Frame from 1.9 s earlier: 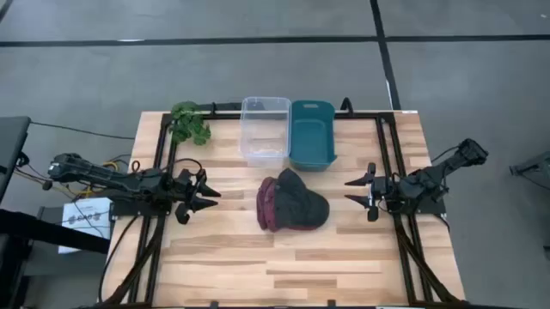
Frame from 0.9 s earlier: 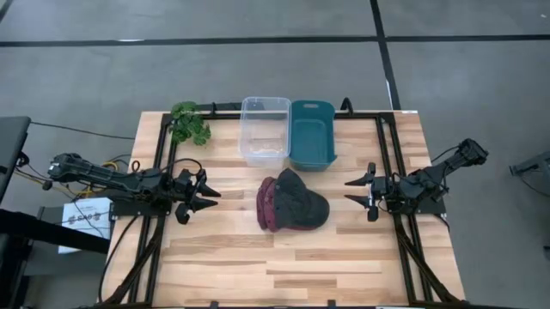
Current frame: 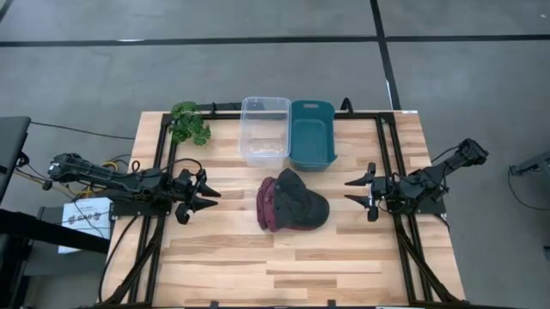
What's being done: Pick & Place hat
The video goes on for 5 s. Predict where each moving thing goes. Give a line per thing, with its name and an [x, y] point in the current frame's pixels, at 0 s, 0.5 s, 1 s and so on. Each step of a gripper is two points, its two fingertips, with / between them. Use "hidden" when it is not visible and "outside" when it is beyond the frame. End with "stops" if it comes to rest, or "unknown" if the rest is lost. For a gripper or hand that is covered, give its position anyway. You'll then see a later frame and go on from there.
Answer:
robot's left gripper: [221, 197]/[219, 203] [215, 187]/[212, 195] [207, 179]/[204, 187] [245, 186]/[244, 194] [264, 189]/[263, 197] [267, 185]/[266, 192] [268, 182]/[268, 190] [273, 179]/[273, 186] [276, 182]/[276, 189] stops
robot's right gripper: [345, 195]/[345, 185] [345, 195]/[345, 185] [346, 192]/[346, 181] [360, 190]/[358, 178] stops

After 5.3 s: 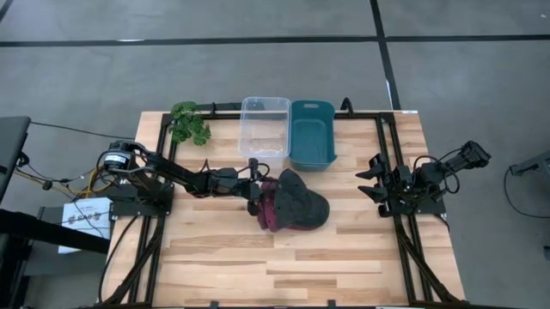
black cap: [298, 202] [298, 202] [299, 202] [299, 202] [299, 202] [299, 202] [299, 201] [292, 195] [282, 185] [277, 175] [268, 163]
robot's left gripper: [278, 182]/[278, 189] [279, 189]/[278, 195] [282, 190]/[280, 196] [282, 190]/[280, 196] [282, 193]/[281, 196] [281, 194]/[281, 194] [282, 191]/[282, 191] [283, 186]/[283, 186] [276, 170]/[276, 170] [270, 156]/[270, 157] [259, 141]/[259, 141]

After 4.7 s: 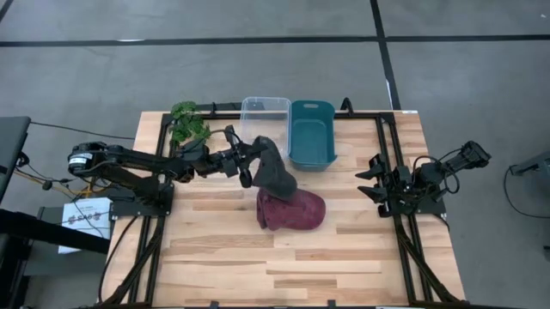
black cap: [273, 170] [264, 158] [260, 151] [254, 140] [249, 131] [251, 128] [253, 125] [255, 128] [256, 130] stops
robot's left gripper: [267, 148]/[267, 149] [254, 138]/[254, 139] [250, 129]/[250, 129] [247, 119]/[247, 119] [241, 106]/[241, 106] [247, 103]/[248, 103] [252, 112]/[252, 113] [254, 118]/[255, 118] [253, 121]/[254, 123] [253, 120]/[254, 124] [250, 112]/[253, 121]

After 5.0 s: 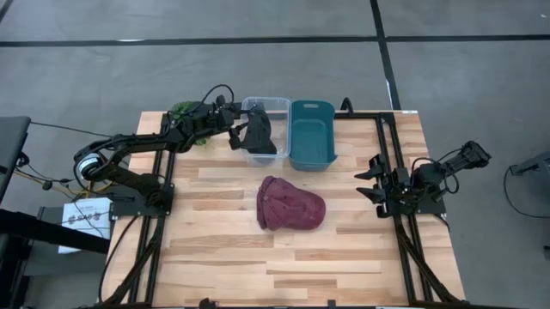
robot's left gripper: [250, 112]/[253, 121] [253, 116]/[256, 125] [243, 114]/[247, 122] [243, 124]/[247, 133] [262, 175]/[262, 185] [265, 191]/[264, 200] [254, 214]/[252, 223] [250, 218]/[249, 227] [254, 200]/[254, 209] [257, 188]/[256, 196] [258, 193]/[256, 201]
robot's right gripper: [356, 188]/[354, 177] [356, 188]/[354, 177] [355, 189]/[354, 178] [355, 189]/[354, 178] [355, 189]/[353, 178] [354, 190]/[353, 179] [347, 196]/[345, 186] [346, 197]/[343, 187] [348, 200]/[345, 189] [351, 197]/[349, 185] [351, 196]/[349, 186]

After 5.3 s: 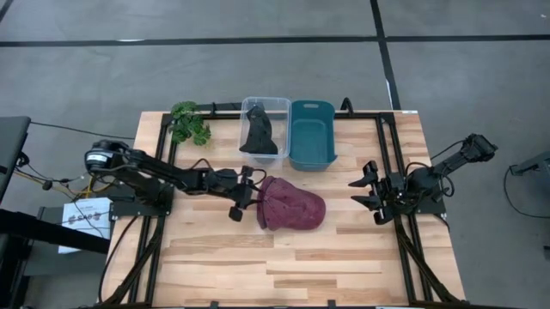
robot's left gripper: [264, 193]/[262, 201] [263, 198]/[260, 206] [263, 198]/[260, 206] [263, 204]/[260, 210] [269, 199]/[266, 205] [270, 202]/[267, 208] [271, 204]/[268, 211] [272, 201]/[269, 208] [272, 204]/[271, 205] stops

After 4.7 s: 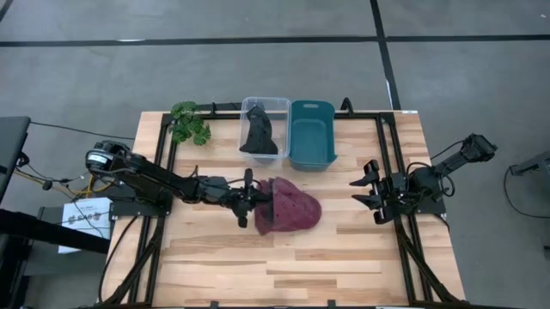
black cap: [290, 204] [284, 193] [279, 181] [273, 169] [267, 142] [262, 122] [262, 118] [266, 123] [265, 126] stops
maroon cap: [283, 208] [274, 209] [264, 211] [255, 212] stops
robot's left gripper: [273, 200]/[273, 200] [273, 198]/[273, 198] [281, 189]/[281, 189] [280, 158]/[280, 159] [271, 118]/[271, 118] [262, 100]/[262, 100] [259, 93]/[259, 93] [276, 119]/[276, 119] [272, 125]/[272, 125] [266, 126]/[266, 126] [262, 114]/[263, 123]

